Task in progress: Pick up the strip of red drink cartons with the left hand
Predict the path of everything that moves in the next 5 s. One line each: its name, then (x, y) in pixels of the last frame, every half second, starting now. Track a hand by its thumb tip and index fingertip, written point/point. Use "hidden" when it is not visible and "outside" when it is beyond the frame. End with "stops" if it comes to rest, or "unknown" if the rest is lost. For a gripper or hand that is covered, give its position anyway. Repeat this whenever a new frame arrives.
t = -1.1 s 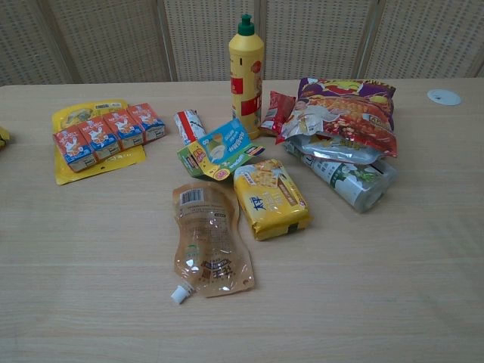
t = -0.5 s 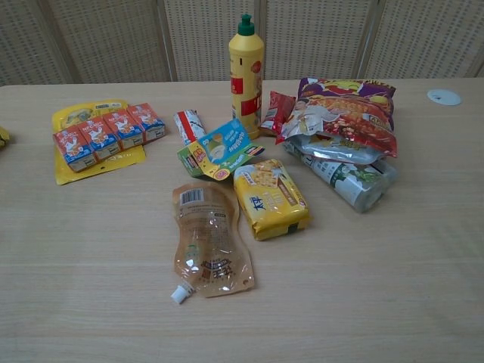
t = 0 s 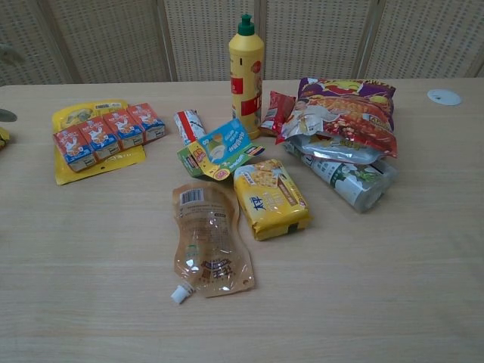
strip of red drink cartons: (110, 136) (110, 136) (110, 136) (110, 136) (123, 140) (130, 143) (132, 143) (134, 144) (141, 147) (145, 133) (121, 86)
small red and white packet: (191, 129) (191, 129) (191, 129) (191, 129) (193, 128) (195, 128) (196, 128) (196, 127) (200, 126) (205, 124) (206, 120)
left robot hand: (16, 118)/(23, 61) (92, 121)/(83, 77) (116, 131)/(102, 96) (119, 141)/(104, 110) (133, 151)/(118, 120) (135, 154)/(123, 115) (130, 160)/(121, 115) (128, 169)/(120, 124) (112, 178)/(124, 129) (110, 154)/(127, 113) (107, 82)/(113, 49)

